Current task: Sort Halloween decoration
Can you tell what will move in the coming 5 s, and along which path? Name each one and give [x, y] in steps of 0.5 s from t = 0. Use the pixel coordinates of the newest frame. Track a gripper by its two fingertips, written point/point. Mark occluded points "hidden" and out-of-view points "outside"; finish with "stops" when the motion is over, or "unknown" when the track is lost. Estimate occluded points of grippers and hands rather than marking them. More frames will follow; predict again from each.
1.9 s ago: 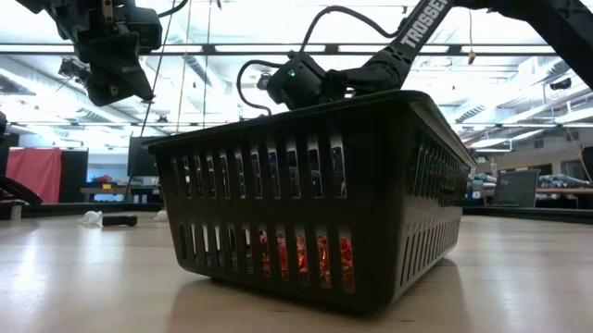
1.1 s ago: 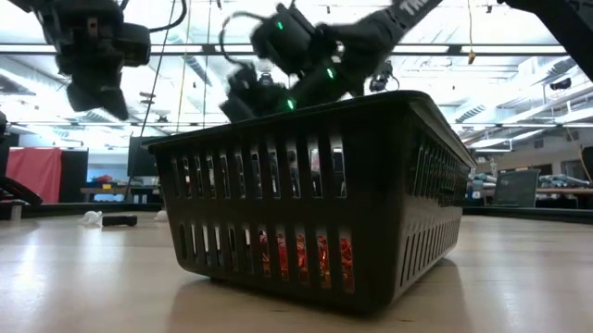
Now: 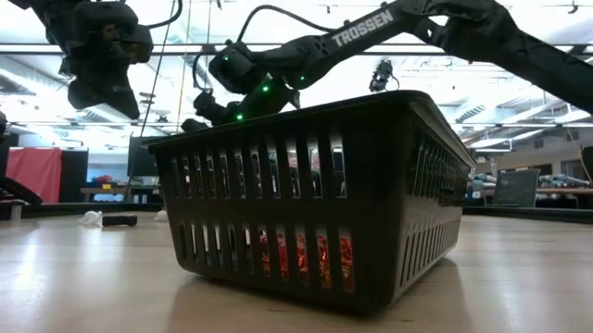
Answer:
robot's left gripper: [136, 116]/[136, 115] [126, 122]/[127, 120] [111, 150]/[112, 147] [134, 175]/[131, 168] [139, 217]/[131, 218] [127, 231]/[123, 232] [138, 218]/[137, 217] [285, 162]/[285, 160] [370, 157]/[372, 155] [388, 174]/[390, 173] [383, 175]/[392, 172]
robot's right gripper: [194, 176]/[199, 177] [187, 180]/[196, 183] [211, 129]/[220, 134] [255, 47]/[260, 57] [312, 37]/[316, 47] [322, 33]/[326, 43] [323, 30]/[327, 40] [341, 23]/[346, 33] outside/[367, 1] outside outside

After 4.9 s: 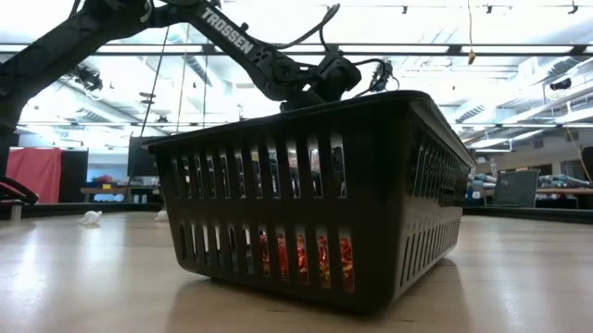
black plastic basket: [309, 199] [309, 199] [309, 199] [309, 199] [309, 199] [309, 199] [309, 199] [309, 199] [316, 199] [322, 199] [322, 199]
robot's left gripper: [383, 174]/[390, 172] [365, 148]/[372, 146] [293, 135]/[297, 132] [218, 106]/[221, 97] [147, 123]/[148, 114] [113, 129]/[113, 122] [111, 130]/[112, 123] [111, 130]/[112, 123] [110, 131]/[108, 125] [114, 130]/[108, 125] [127, 121]/[122, 115]
robot's right gripper: outside outside outside [292, 91]/[297, 101] [280, 183]/[284, 188] [291, 213]/[294, 213] [298, 224]/[299, 222] [300, 224]/[300, 222] [293, 181]/[291, 186] [291, 126]/[291, 139] [345, 174]/[344, 186]

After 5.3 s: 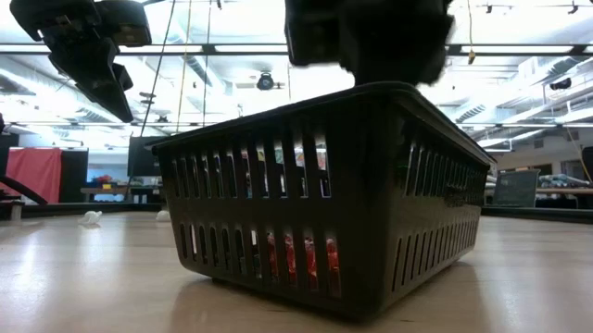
robot's left gripper: [129, 120]/[124, 113] [165, 94]/[160, 87] [170, 93]/[169, 84] [176, 96]/[177, 90] [179, 99]/[181, 93] [176, 102]/[178, 97] [173, 103]/[174, 97] [176, 102]/[178, 97] stops
robot's right gripper: [360, 148]/[355, 180] [321, 144]/[327, 155] [310, 173]/[319, 177] [311, 205]/[320, 207] [321, 216]/[323, 215] [327, 233]/[327, 231] [323, 185]/[324, 186] [364, 168]/[367, 169] [374, 181]/[381, 184] [321, 155]/[330, 161] [295, 201]/[304, 203]

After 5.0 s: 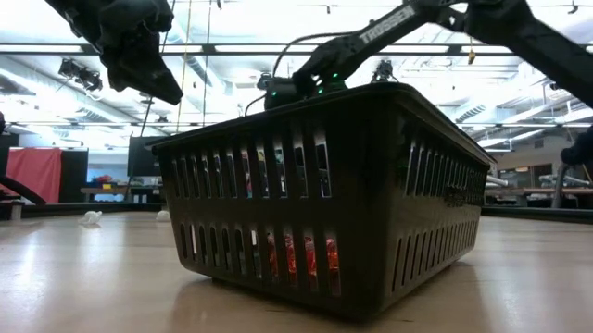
orange translucent decoration: hidden hidden hidden hidden hidden [292, 80] hidden hidden [391, 253] stops
robot's left gripper: [178, 102]/[180, 96] [177, 102]/[180, 96] [172, 106]/[175, 101] [171, 107]/[173, 102] [162, 112]/[163, 108] [162, 112]/[162, 108] [162, 111]/[162, 106] [161, 111]/[160, 106] [142, 141]/[137, 136] [159, 135]/[158, 128] [162, 134]/[162, 126]
robot's right gripper: [295, 201]/[304, 203] [304, 217]/[312, 218] [309, 221]/[313, 221] [305, 199]/[309, 199] [287, 126]/[289, 132] [324, 77]/[321, 96] [384, 171]/[373, 184] [405, 170]/[388, 195] [323, 81]/[322, 99] [320, 179]/[326, 188] [318, 216]/[330, 220]

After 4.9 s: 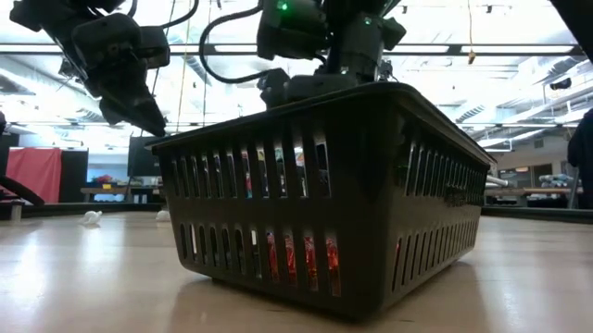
robot's left gripper: [162, 134]/[162, 126] [162, 134]/[161, 127] [161, 135]/[160, 128] [159, 136]/[158, 129] [153, 131]/[152, 123] [135, 120]/[132, 106] [114, 165]/[112, 157] [147, 196]/[141, 192] [160, 224]/[158, 224] [154, 232]/[153, 231] [158, 227]/[157, 226]
robot's right gripper: [317, 208]/[329, 215] [321, 230]/[333, 232] [330, 237]/[338, 237] [336, 236]/[339, 237] [306, 201]/[310, 203] [228, 145]/[235, 150] [227, 140]/[233, 145] [245, 124]/[251, 131] [246, 109]/[251, 116] [254, 107]/[259, 115] [261, 103]/[265, 110]

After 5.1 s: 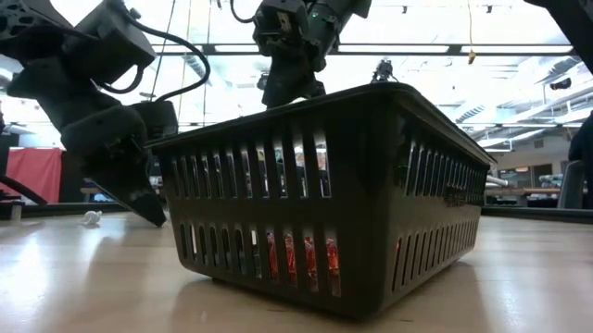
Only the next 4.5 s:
robot's left gripper: [159, 224]/[159, 222] [170, 200]/[171, 197] [206, 155]/[209, 151] [210, 183]/[213, 182] [207, 181]/[216, 179] [166, 149]/[170, 144] [137, 187]/[141, 186] [152, 198]/[156, 199] [162, 213]/[165, 216] [165, 226]/[167, 229]
robot's right gripper: [265, 102]/[268, 109] [276, 88]/[279, 94] [276, 88]/[279, 94] [267, 82]/[271, 89] [271, 72]/[275, 78] [277, 69]/[281, 75] [274, 66]/[278, 72] [273, 63]/[277, 69] stops

